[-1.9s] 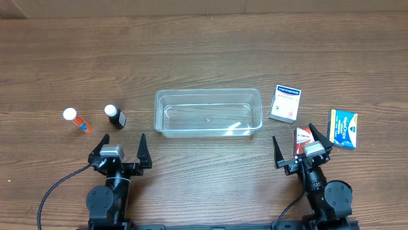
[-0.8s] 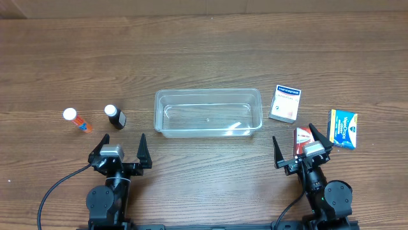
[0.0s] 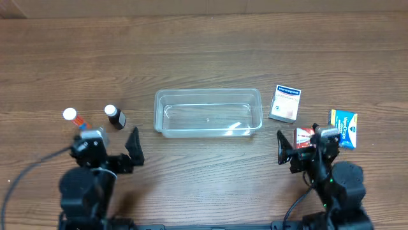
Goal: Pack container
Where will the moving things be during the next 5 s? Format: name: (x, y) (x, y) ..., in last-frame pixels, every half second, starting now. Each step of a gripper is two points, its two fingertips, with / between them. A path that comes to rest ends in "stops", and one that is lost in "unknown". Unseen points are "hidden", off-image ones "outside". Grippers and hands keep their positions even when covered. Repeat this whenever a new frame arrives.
dark bottle with white cap: (115, 117) (115, 117) (115, 117) (115, 117) (115, 117) (117, 109) (145, 103) (167, 104) stops
robot's left gripper: (100, 134)/(138, 131) (96, 134)/(135, 126) (86, 112)/(121, 107) (106, 114)/(122, 112) (105, 112)/(120, 111) (108, 113)/(117, 112) (151, 86)/(160, 86) (162, 99)/(170, 98) (159, 100)/(177, 99) (41, 120)/(84, 99) (55, 124)/(89, 108)
robot's right gripper: (278, 134)/(313, 127) (286, 118)/(323, 118) (298, 116)/(332, 125) stops

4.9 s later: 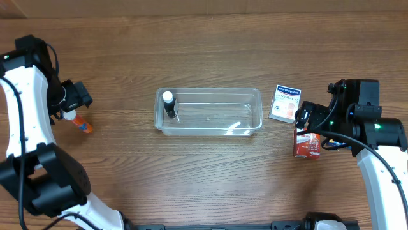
orange tube with white cap: (77, 120) (77, 120) (78, 119) (121, 119) (165, 119) stops
robot's left gripper: (50, 123)/(85, 105) (70, 123)/(87, 116) (74, 122)/(82, 118) (149, 106)/(157, 105) (163, 122)/(170, 121) (158, 122)/(177, 121) (135, 92)/(160, 90) (82, 103)/(110, 91) (84, 107)/(113, 95) stops
robot's right gripper: (296, 116)/(330, 125) (296, 116)/(330, 125) (296, 116)/(330, 125) (296, 116)/(330, 125) (296, 116)/(330, 125) (296, 116)/(330, 125) (296, 117)/(330, 125) (296, 67)/(333, 75) (274, 103)/(303, 109) (273, 106)/(297, 112) (281, 98)/(302, 103)

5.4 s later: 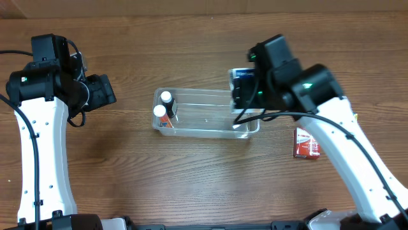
white Hansaplast box: (245, 90) (243, 100) (241, 109) (239, 113) stops
blue and yellow VapoDrops box: (342, 129) (342, 129) (342, 129) (342, 129) (342, 129) (344, 131) (343, 130) (297, 105) (244, 94) (214, 109) (213, 113)
robot's right gripper: (235, 97)/(260, 95) (223, 120)/(245, 120) (229, 112)/(256, 113) (284, 70)/(322, 80) (341, 118)/(375, 131) (336, 122)/(369, 134) (331, 126)/(355, 135) (332, 81)/(359, 88) (218, 93)/(242, 94) (204, 112)/(225, 113) (207, 114)/(232, 115)

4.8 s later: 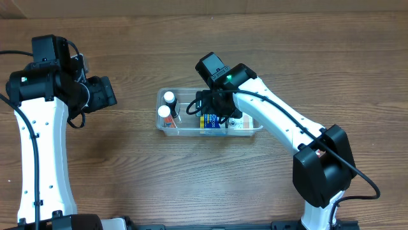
red medicine box: (307, 142) (307, 142) (307, 142) (306, 142) (268, 119) (221, 89) (189, 103) (189, 112) stops
robot's left gripper: (85, 108)/(114, 97) (85, 108)/(114, 97) (85, 109)/(115, 98) (85, 109)/(115, 98) (85, 109)/(115, 98) (85, 109)/(115, 98) (85, 109)/(115, 98) (85, 109)/(115, 98) (85, 109)/(115, 98) (82, 109)/(117, 97) (81, 138)/(125, 134)
robot's right gripper: (202, 113)/(227, 114) (309, 81)/(347, 97) (295, 142)/(328, 148) (293, 146)/(316, 151) (296, 139)/(317, 143) (213, 100)/(233, 94) (182, 108)/(200, 107) (182, 118)/(200, 117) (178, 118)/(200, 117) (292, 80)/(326, 94) (302, 113)/(341, 124)

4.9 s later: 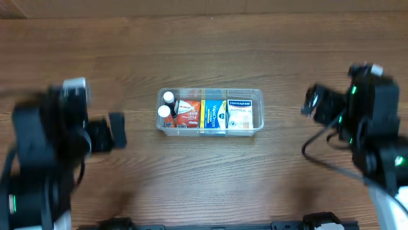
robot's left gripper: (80, 119)/(124, 115) (96, 156)/(135, 151) (96, 157)/(135, 151) (97, 157)/(135, 151) (97, 157)/(135, 151) (97, 157)/(135, 151) (98, 157)/(137, 153) (107, 129)/(145, 133) (112, 134)/(147, 137) stops
robot's right gripper: (309, 93)/(350, 105) (296, 133)/(332, 144) (292, 132)/(327, 143) (288, 141)/(327, 132) (283, 135)/(320, 128) stops

